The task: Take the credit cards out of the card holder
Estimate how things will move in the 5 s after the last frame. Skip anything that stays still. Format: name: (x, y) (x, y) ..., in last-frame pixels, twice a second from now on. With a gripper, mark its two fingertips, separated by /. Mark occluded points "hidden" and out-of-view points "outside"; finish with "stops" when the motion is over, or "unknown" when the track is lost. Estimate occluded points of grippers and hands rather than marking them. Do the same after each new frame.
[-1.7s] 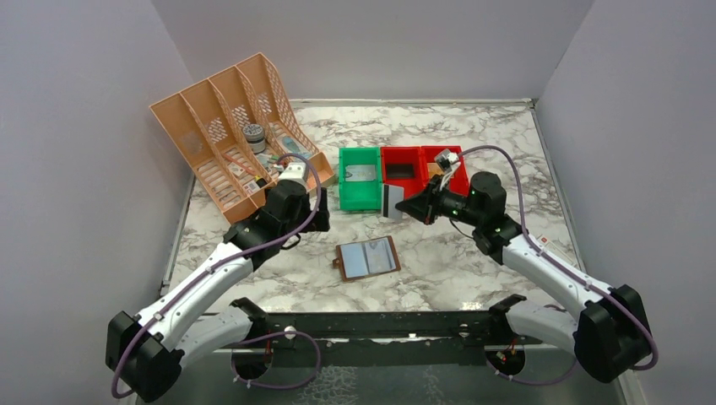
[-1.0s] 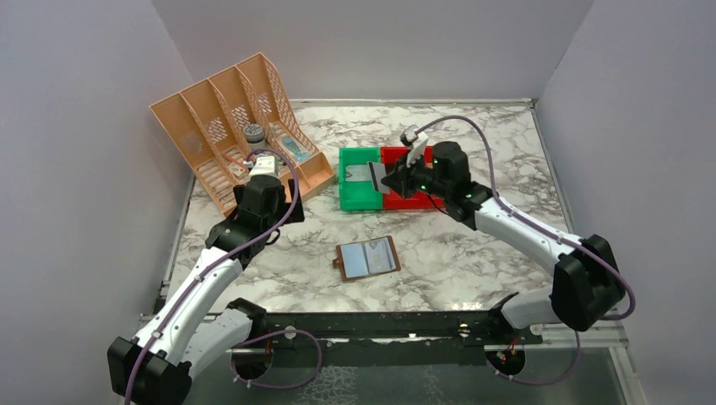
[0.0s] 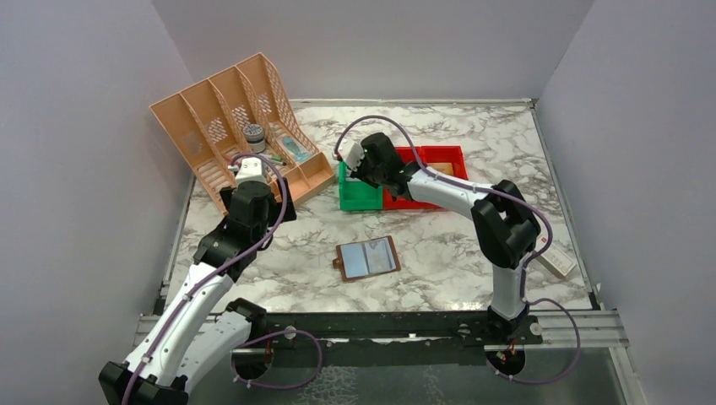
robot's right gripper: (365, 172)/(365, 171) (364, 168)/(364, 167) (365, 175)/(365, 172) (365, 177)/(366, 173) (362, 175)/(364, 171) (351, 166)/(352, 165) (356, 185)/(358, 185) (361, 184)/(362, 184) (364, 180)/(365, 180) (359, 184)/(360, 183) (373, 199)/(384, 196)

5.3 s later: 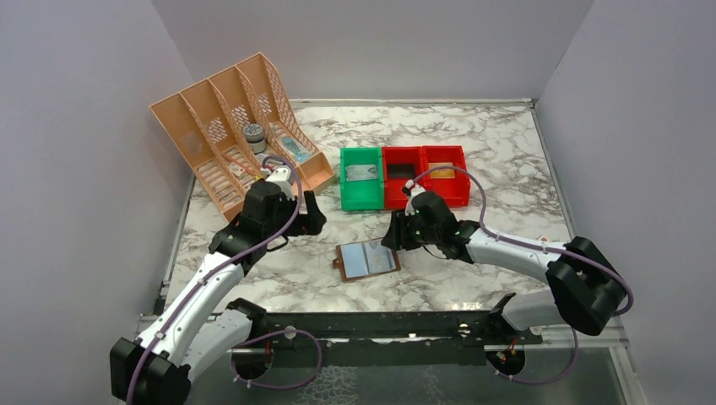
brown card holder: (368, 258) (368, 258) (367, 258) (365, 260) (366, 261) (366, 261) (366, 261) (366, 261) (366, 261) (378, 260) (386, 261)
robot's left gripper: (296, 217)/(325, 218) (321, 246)/(343, 247) (326, 256)/(343, 256) (334, 260)/(340, 261) (335, 260)/(339, 260) (335, 260)/(339, 260) (336, 260)/(339, 261) (336, 260)/(339, 260) (337, 259)/(339, 259) (349, 253)/(350, 254) (356, 255)/(360, 256)
robot's right gripper: (382, 242)/(392, 241) (382, 253)/(388, 252) (382, 256)/(387, 256) (378, 256)/(382, 256) (378, 256)/(382, 256) (380, 259)/(384, 259) (380, 256)/(384, 256) (380, 257)/(381, 257) (374, 256)/(375, 256) (386, 256)/(387, 256) (389, 254)/(393, 254)

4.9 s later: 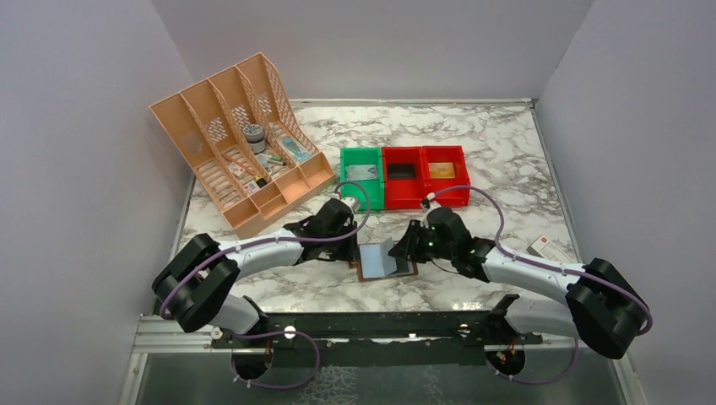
robot's left gripper: (357, 255)/(360, 256) (349, 250)/(361, 251) (356, 248)/(367, 249) (355, 246)/(366, 246) (353, 246)/(367, 245) (359, 249)/(374, 250) (366, 265)/(382, 264) (358, 265)/(370, 264) (359, 267)/(364, 267) stops
robot's right gripper: (389, 253)/(393, 253) (383, 251)/(390, 253) (385, 254)/(388, 254) (379, 257)/(384, 257) (372, 257)/(377, 257) (386, 242)/(392, 243) (392, 245)/(397, 246) (382, 256)/(386, 256) stops

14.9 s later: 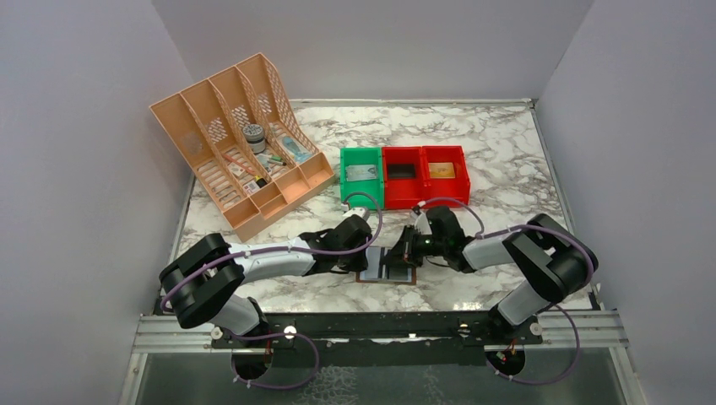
grey card with black stripe: (377, 264) (379, 262) (380, 261) (383, 260) (388, 243) (384, 256) (386, 239) (391, 205) (394, 180) hidden hidden
robot's left gripper: (366, 264)/(366, 264) (367, 264)/(367, 264) (367, 264)/(367, 264) (367, 264)/(368, 264) (366, 265)/(367, 265) (358, 255)/(367, 256) (333, 242)/(359, 246) (292, 212)/(325, 211) (270, 214)/(305, 213) (264, 212)/(300, 211) (264, 212)/(300, 212)
robot's right gripper: (381, 261)/(382, 261) (385, 259)/(387, 259) (384, 259)/(386, 260) (387, 257)/(387, 258) (393, 243)/(394, 243) (387, 256)/(388, 256) (389, 240)/(389, 240) (399, 216)/(400, 216) (384, 175)/(385, 174) (366, 169)/(366, 168) (361, 170)/(361, 168)

